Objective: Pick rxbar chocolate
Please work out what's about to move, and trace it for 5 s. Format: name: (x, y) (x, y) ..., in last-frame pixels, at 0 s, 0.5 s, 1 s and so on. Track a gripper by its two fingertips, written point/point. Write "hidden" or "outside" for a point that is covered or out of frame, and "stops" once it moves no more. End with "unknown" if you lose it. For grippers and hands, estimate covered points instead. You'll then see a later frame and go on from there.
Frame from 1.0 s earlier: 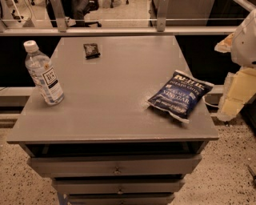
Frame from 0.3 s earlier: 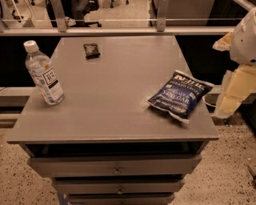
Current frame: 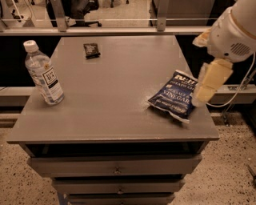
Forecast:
robot gripper with yellow fingers: (197, 104)/(194, 43) (152, 87)/(155, 37) (133, 80)/(140, 36) (121, 78)/(132, 37) (100, 72)/(116, 38) (89, 65)/(109, 36) (82, 60)/(102, 36) (76, 58)/(97, 37) (72, 58)/(94, 38) (73, 58)/(93, 40) (75, 58)/(92, 41)

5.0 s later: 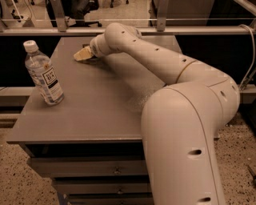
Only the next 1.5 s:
small dark chocolate RXBAR: (91, 51) (89, 49) (88, 46) (87, 44)
robot gripper with yellow fingers: (75, 58)/(92, 41) (78, 53)/(89, 41) (80, 48)/(87, 41) (82, 44)/(85, 40)

